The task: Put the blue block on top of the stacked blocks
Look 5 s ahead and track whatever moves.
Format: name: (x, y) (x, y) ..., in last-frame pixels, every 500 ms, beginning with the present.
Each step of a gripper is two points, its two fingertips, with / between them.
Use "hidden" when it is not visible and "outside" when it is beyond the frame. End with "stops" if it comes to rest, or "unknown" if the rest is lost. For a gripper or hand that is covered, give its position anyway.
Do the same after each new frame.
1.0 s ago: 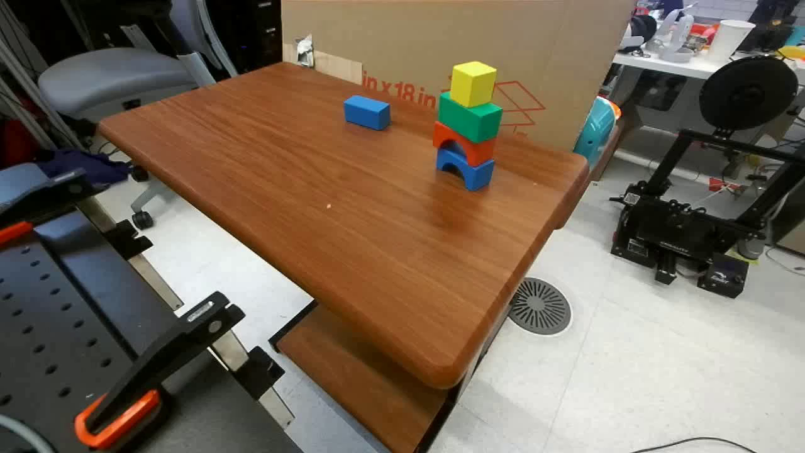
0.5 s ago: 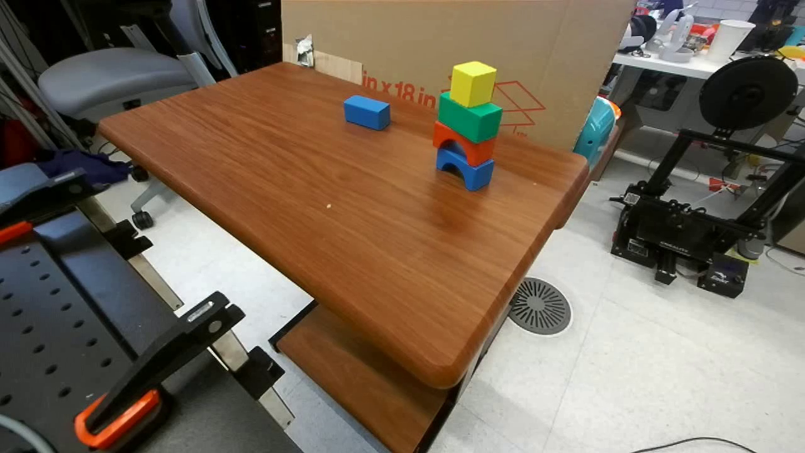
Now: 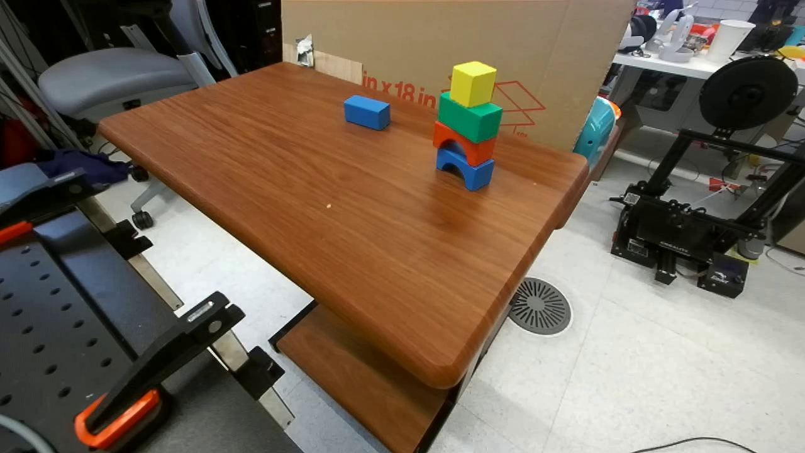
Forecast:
gripper: outside outside outside outside outside (363, 52)/(309, 38) (388, 90)/(334, 77) (385, 104)/(332, 92) (383, 111)/(331, 101) (392, 123)/(341, 116) (385, 124)/(349, 118)

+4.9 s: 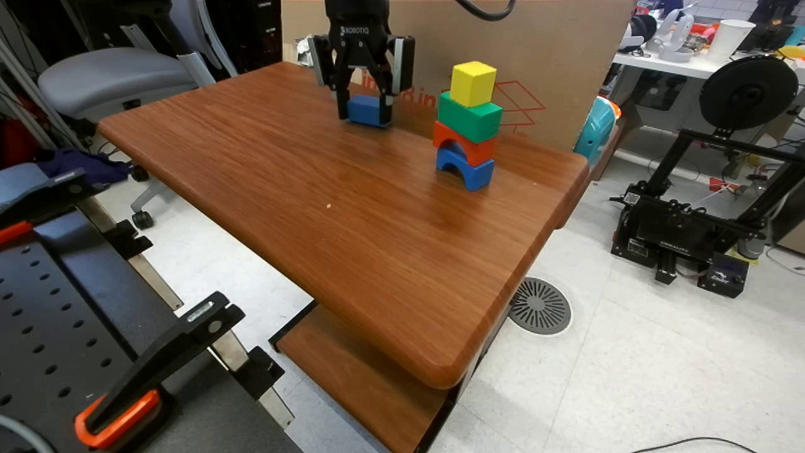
blue rectangular block: (369, 111) (371, 84) (366, 13) hidden hidden (431, 0) (453, 4) (485, 17) (484, 37) (482, 39) (478, 42)
gripper: (384, 126)/(348, 121) (388, 102)/(351, 97) (378, 28)/(338, 19) outside outside (415, 3)/outside (454, 28)/(415, 7) (485, 47)/(445, 26) (483, 66)/(448, 46) (480, 67)/(448, 48) (474, 75)/(443, 58)

